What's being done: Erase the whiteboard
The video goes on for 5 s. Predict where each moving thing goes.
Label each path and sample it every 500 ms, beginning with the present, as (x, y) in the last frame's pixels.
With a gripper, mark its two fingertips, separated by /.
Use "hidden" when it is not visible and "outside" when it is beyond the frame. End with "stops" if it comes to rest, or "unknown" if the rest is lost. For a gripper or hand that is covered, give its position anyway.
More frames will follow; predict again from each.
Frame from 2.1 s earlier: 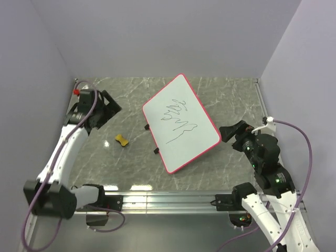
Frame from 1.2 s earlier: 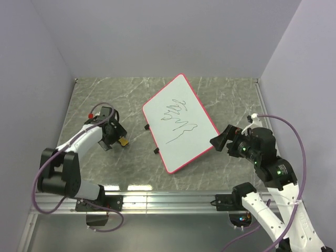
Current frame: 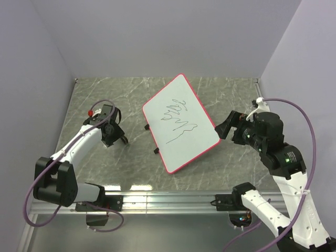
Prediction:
yellow bone-shaped eraser: (123, 139) (123, 138) (122, 139) (120, 141) (120, 142) (131, 128) (150, 112) (185, 114) (196, 123) (184, 131) (165, 139)
robot's left gripper: (113, 143)/(121, 137) (128, 125)/(131, 123) (124, 136)/(126, 134) (114, 140)/(126, 131) (113, 147)/(126, 138) (120, 141)/(121, 140) (150, 111)/(151, 110) (186, 118)/(187, 118) (198, 125)/(198, 125) (182, 134)/(183, 134) (161, 145)/(162, 145)
robot's right gripper: (216, 127)/(234, 131) (216, 128)/(234, 133) (218, 130)/(236, 134) (215, 128)/(233, 132) (216, 130)/(233, 134) (214, 128)/(231, 132) (203, 105)/(218, 110) (196, 103)/(207, 109) (192, 109)/(193, 109) stops

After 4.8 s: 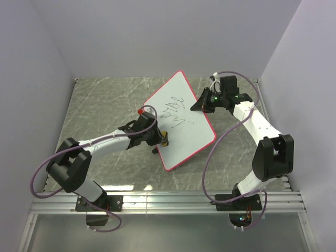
yellow bone-shaped eraser: (164, 139) (165, 140) (186, 128) (193, 126) (179, 124) (165, 125) (166, 120) (182, 114) (188, 109) (157, 119) (170, 104)
robot's left gripper: (165, 141)/(165, 141) (160, 146)/(161, 145) (196, 127)/(196, 127) (193, 129)/(193, 129) (179, 128)/(179, 128) (162, 129)/(162, 129) (167, 123)/(167, 123) (182, 118)/(182, 118) (189, 112)/(189, 112) (156, 123)/(157, 123) (169, 107)/(169, 107)

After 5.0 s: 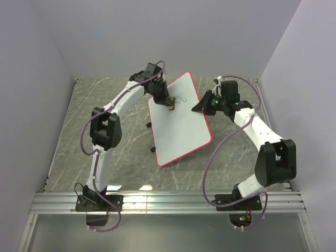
yellow bone-shaped eraser: (171, 103) (190, 97) (164, 103) (169, 97) (193, 92) (166, 92) (157, 93) (122, 96) (117, 130) stops
robot's left gripper: (172, 106)/(173, 106) (191, 100)/(191, 100) (161, 107)/(161, 107) (168, 101)/(168, 101) (196, 93)/(196, 93) (166, 94)/(166, 94) (161, 96)/(162, 95) (122, 97)/(122, 97) (116, 133)/(119, 131) (108, 134)/(122, 126) (116, 121)/(131, 114)
robot's right gripper: (193, 111)/(193, 111) (193, 110)/(193, 111) (192, 111)/(193, 111) (192, 111)/(192, 111) (192, 111)/(193, 111) (191, 111)/(192, 111) (191, 110)/(191, 111) (189, 113)/(193, 114) (191, 125)/(204, 127) (201, 129)/(216, 130) (213, 135)/(227, 138)

